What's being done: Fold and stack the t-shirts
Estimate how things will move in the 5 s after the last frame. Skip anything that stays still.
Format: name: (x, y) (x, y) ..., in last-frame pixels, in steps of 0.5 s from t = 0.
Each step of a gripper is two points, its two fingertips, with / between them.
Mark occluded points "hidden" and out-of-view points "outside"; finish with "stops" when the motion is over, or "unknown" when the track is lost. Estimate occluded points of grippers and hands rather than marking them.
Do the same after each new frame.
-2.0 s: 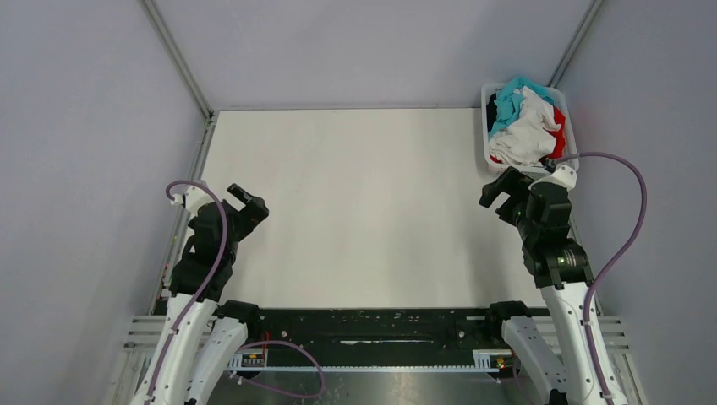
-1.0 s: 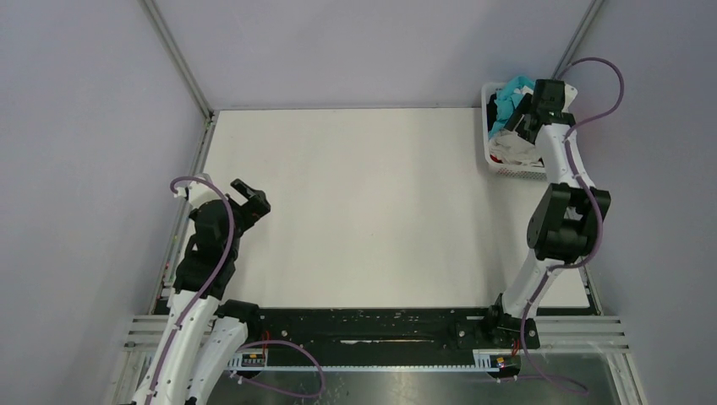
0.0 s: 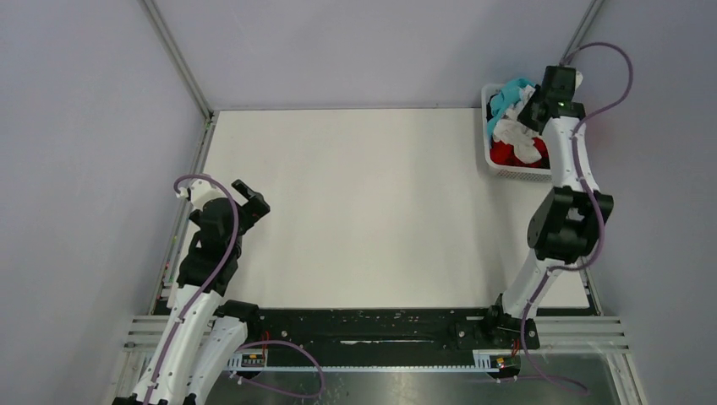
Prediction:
red t-shirt: (524, 150) (503, 141) (490, 135) (499, 142) (497, 151) (499, 155) (504, 138) (514, 105) (467, 101) (367, 152) (373, 213)
white t-shirt: (522, 125) (515, 93) (519, 69) (548, 91) (561, 114) (562, 123) (560, 125) (554, 128) stops
robot's left gripper: (231, 214)/(259, 194) (231, 216)/(259, 196) (230, 216)/(258, 196) (231, 219)/(259, 199) (231, 218)/(259, 198) (230, 219)/(258, 199) (230, 220)/(258, 199) (229, 219)/(257, 199) (229, 219)/(257, 198) (230, 219)/(258, 198) (245, 227)/(272, 207)
robot's right gripper: (525, 120)/(526, 120) (506, 51)/(507, 51) (542, 43)/(543, 43) (533, 90)/(562, 103) (504, 112)/(538, 125) (484, 140)/(509, 151) (496, 145)/(497, 145) (524, 95)/(524, 95) (521, 19)/(521, 19) (376, 113)/(376, 113) (434, 195)/(464, 198)

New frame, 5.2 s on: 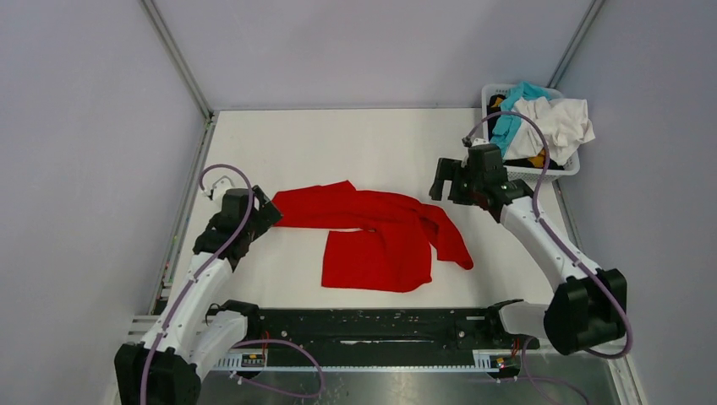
red t-shirt: (375, 235) (375, 235) (388, 221) (401, 209) (406, 205) (406, 204) (407, 202) (410, 201) (412, 200) (407, 195) (370, 180)
robot's left gripper: (248, 231)/(275, 211) (253, 236)/(279, 216) (254, 236)/(281, 217) (261, 233)/(288, 215) (269, 239)/(295, 221) (273, 240)/(299, 223) (279, 245)/(304, 229) (296, 237)/(318, 228) (317, 223)/(318, 222) (298, 183)/(299, 183) (220, 127)/(221, 127)
robot's right gripper: (430, 193)/(459, 196) (380, 241)/(408, 238) (394, 218)/(421, 225) (413, 192)/(443, 196) (386, 253)/(412, 246) (397, 257)/(408, 254) (423, 257)/(423, 257) (439, 253)/(439, 253) (440, 250)/(440, 250) (458, 220)/(458, 220) (531, 156)/(531, 156)

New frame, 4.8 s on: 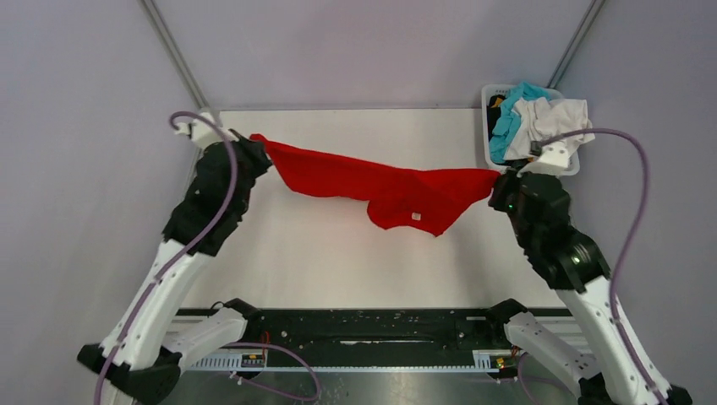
red t-shirt: (381, 185) (355, 201) (345, 237) (354, 234) (363, 223) (365, 219) (365, 219) (365, 219) (366, 207) stops
robot's left gripper: (259, 143)/(260, 142) (138, 129)/(138, 128) (103, 150)/(104, 150) (248, 118)/(249, 118) (276, 136)/(284, 133) (264, 132)/(289, 118) (274, 174)/(300, 158) (285, 209)/(310, 192) (294, 210)/(317, 192) (282, 197)/(307, 178) (240, 265)/(260, 241)
robot's right gripper: (497, 176)/(497, 176) (564, 154)/(564, 154) (628, 162)/(628, 162) (507, 110)/(507, 110) (451, 130)/(451, 130) (421, 124)/(448, 128) (410, 176)/(439, 183) (404, 218)/(432, 224) (416, 182)/(440, 194) (424, 156)/(449, 166) (420, 194)/(449, 200)

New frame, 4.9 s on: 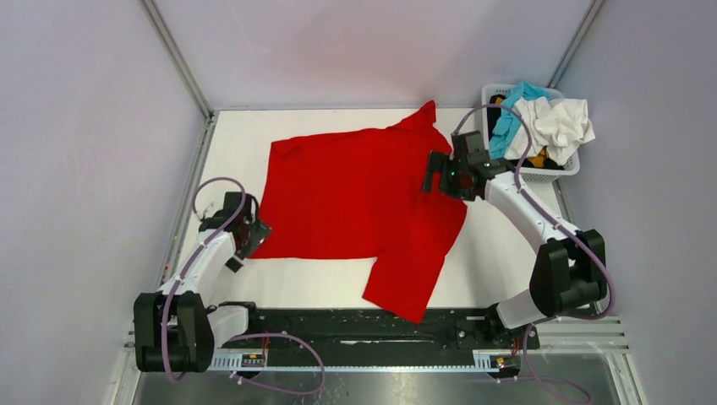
robot's left gripper: (241, 263)/(262, 238) (247, 252)/(255, 242) (258, 244)/(258, 243) (257, 251)/(258, 250) (260, 251)/(260, 251) (262, 253)/(262, 252) (262, 255)/(262, 254) (261, 263)/(261, 262) (261, 264)/(262, 263) (262, 243)/(262, 243) (262, 221)/(263, 220)
robot's right gripper: (421, 189)/(451, 195) (417, 201)/(446, 205) (420, 202)/(450, 206) (401, 261)/(431, 255) (410, 253)/(440, 255) (413, 265)/(443, 259) (422, 313)/(444, 306) (436, 310)/(436, 310) (430, 297)/(430, 297) (423, 247)/(423, 247) (429, 205)/(429, 205)

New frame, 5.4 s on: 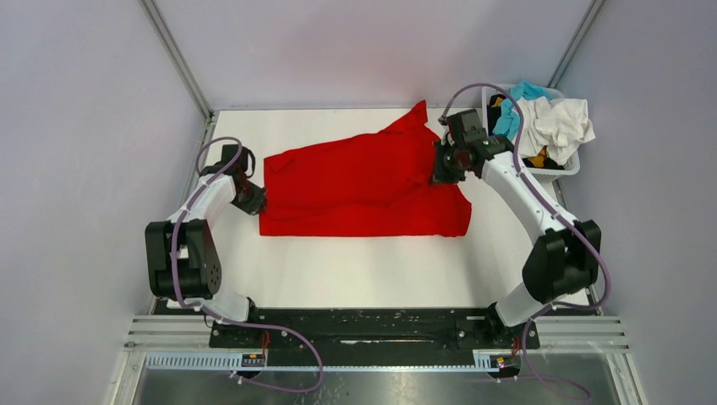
red t-shirt: (369, 186) (369, 183) (369, 183) (370, 187) (377, 207) (383, 230) (383, 235) (383, 231) stops
robot's left gripper: (263, 209)/(263, 209) (257, 218)/(271, 198) (271, 206)/(291, 183) (286, 218)/(307, 197) (289, 234)/(310, 213) (284, 268)/(308, 247) (283, 264)/(308, 244) (282, 264)/(308, 246) (282, 265)/(308, 245) (279, 255)/(305, 236) (287, 250)/(311, 231)
robot's right gripper: (431, 182)/(431, 182) (420, 161)/(440, 161) (410, 183)/(438, 186) (399, 211)/(425, 215) (406, 246)/(433, 250) (419, 277)/(448, 279) (434, 237)/(461, 221) (445, 227)/(468, 208) (447, 190)/(472, 174) (434, 183)/(464, 186) (407, 240)/(435, 245)

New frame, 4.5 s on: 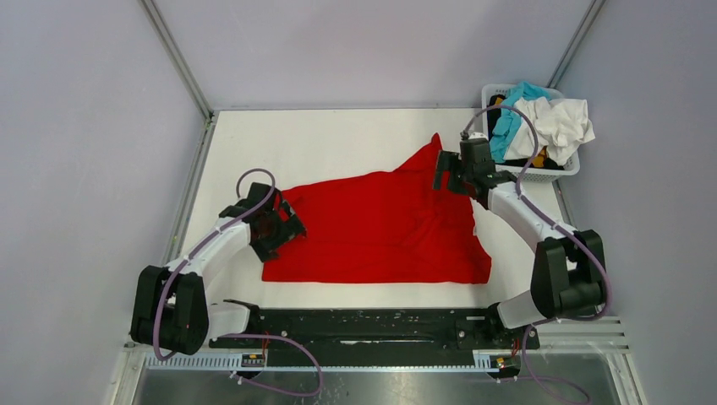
red t-shirt: (382, 227) (382, 227) (385, 237) (388, 245) stops
robot's left gripper: (279, 255)/(305, 235) (287, 251)/(311, 232) (290, 263)/(313, 244) (274, 246)/(299, 226) (277, 236)/(293, 223) (281, 223)/(291, 214) (283, 222)/(292, 214) (285, 225)/(290, 221) (285, 221)/(290, 217) (289, 218)/(290, 218) (288, 209)/(289, 208)
robot's right gripper: (433, 183)/(463, 187) (407, 241)/(435, 245) (419, 265)/(447, 272) (423, 231)/(452, 237) (426, 223)/(456, 229) (430, 222)/(459, 229) (435, 214)/(464, 224) (437, 214)/(466, 224) (438, 214)/(467, 224) (439, 214)/(468, 223) (438, 201)/(467, 211)

